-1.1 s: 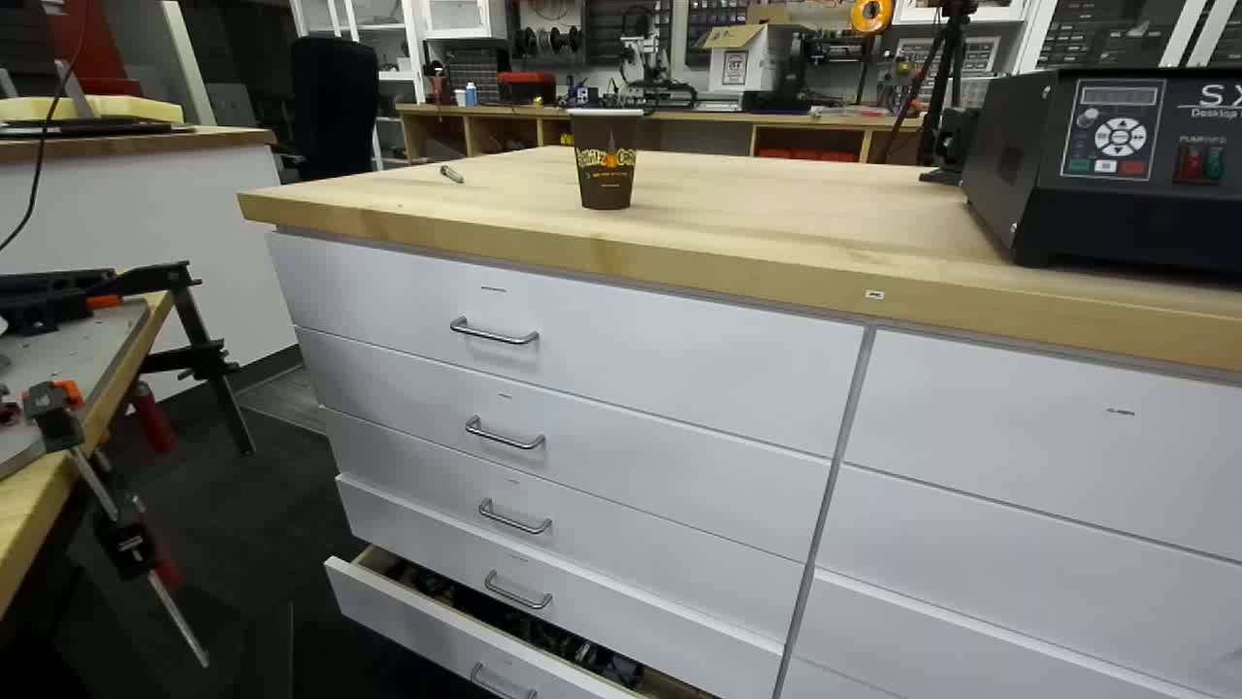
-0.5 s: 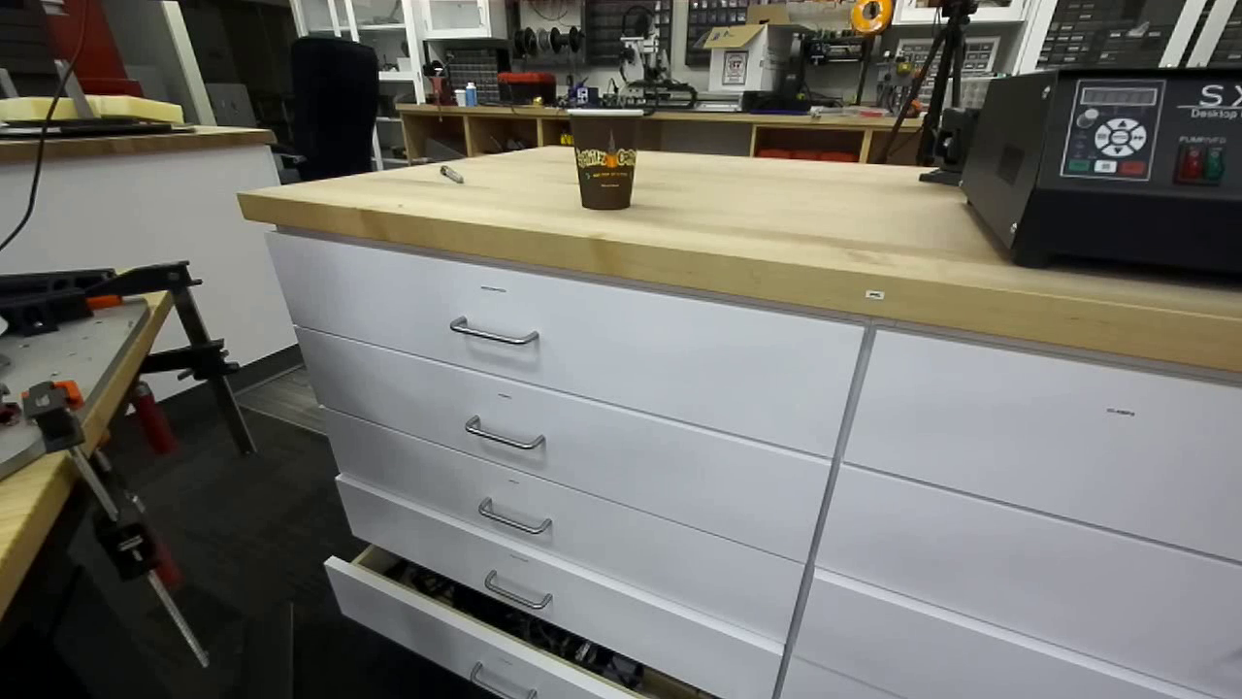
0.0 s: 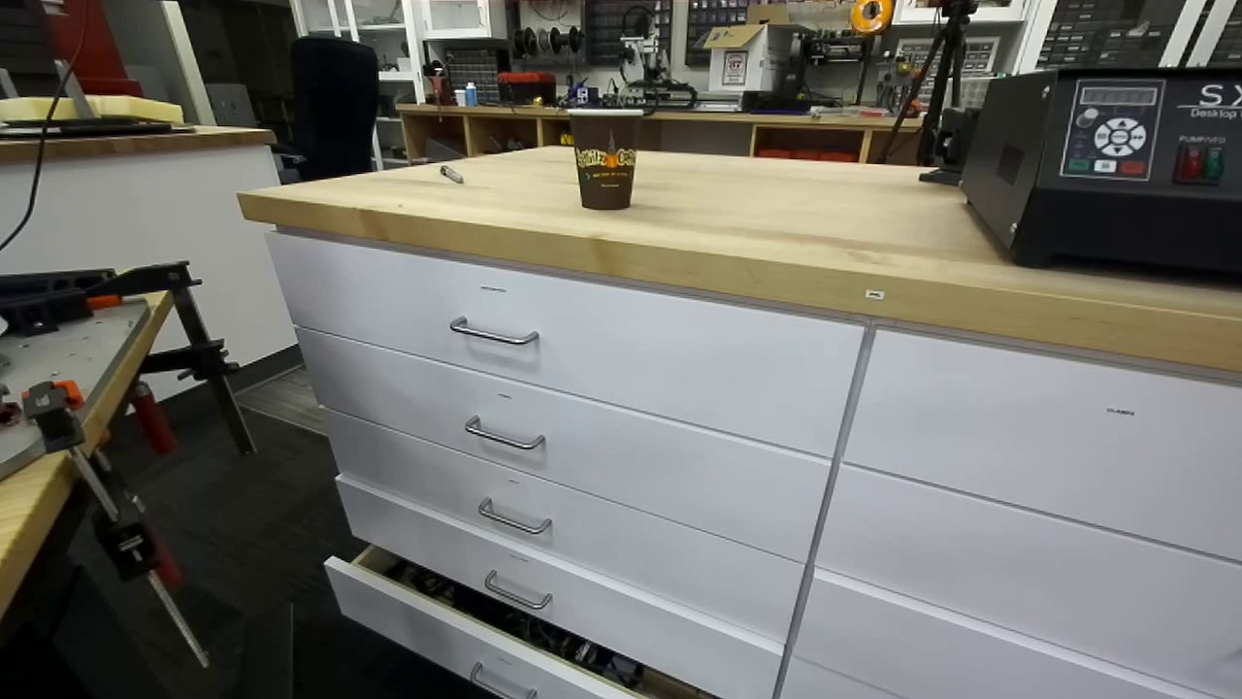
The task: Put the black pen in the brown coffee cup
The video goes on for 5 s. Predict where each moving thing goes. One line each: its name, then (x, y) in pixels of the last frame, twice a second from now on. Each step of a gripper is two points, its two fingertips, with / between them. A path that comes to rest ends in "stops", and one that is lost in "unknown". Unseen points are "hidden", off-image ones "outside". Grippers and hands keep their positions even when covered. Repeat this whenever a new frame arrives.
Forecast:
black robot gripper: outside outside outside (400, 57)/(485, 48) (387, 115)/(478, 112) (409, 120)/(479, 124) (404, 143)/(470, 152) (410, 162)/(463, 171) (426, 177)/(458, 178) (429, 182)/(447, 182) (439, 175)/(452, 174)

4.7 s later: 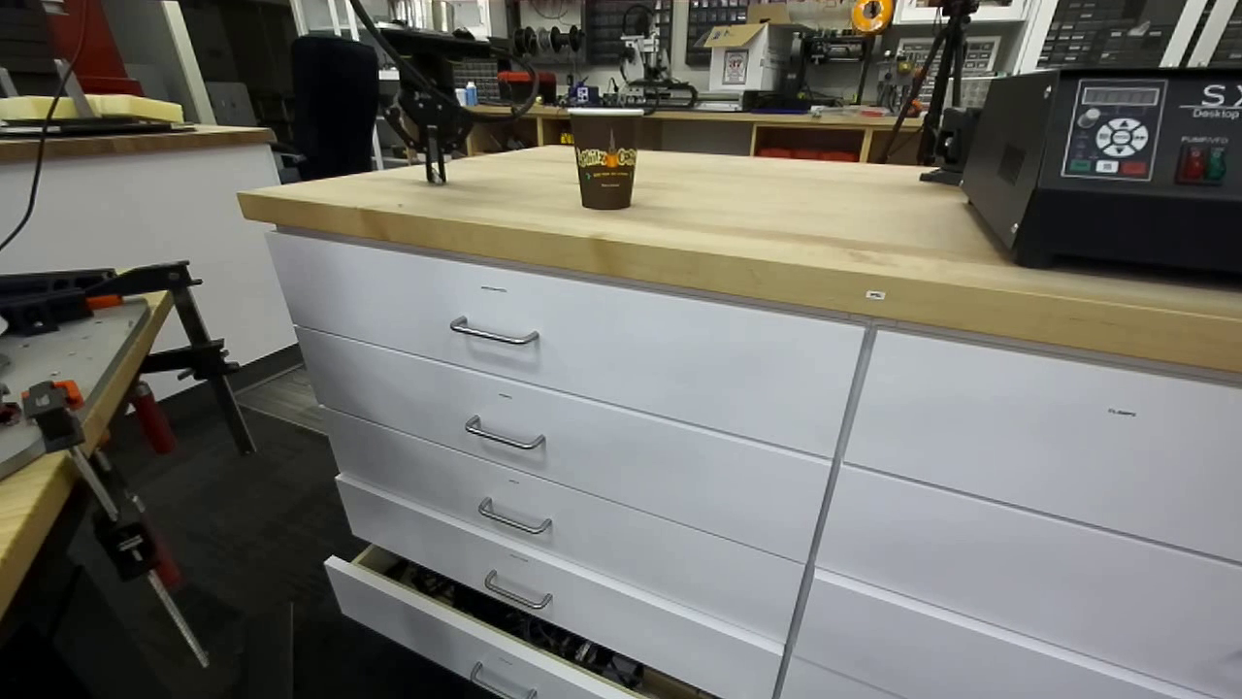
black pen: (437, 175) (450, 160) (502, 122) (549, 77) (580, 45) (578, 50) (573, 59) (568, 77) (571, 83) (578, 83) (584, 98)
black robot gripper: (429, 183)/(443, 183) (443, 171)/(457, 170) (496, 136)/(510, 134) (544, 90)/(556, 87) (574, 51)/(586, 45) (572, 53)/(584, 47) (567, 61)/(578, 55) (561, 77)/(574, 72) (564, 80)/(577, 76) (569, 80)/(584, 76) (567, 83)/(601, 71)

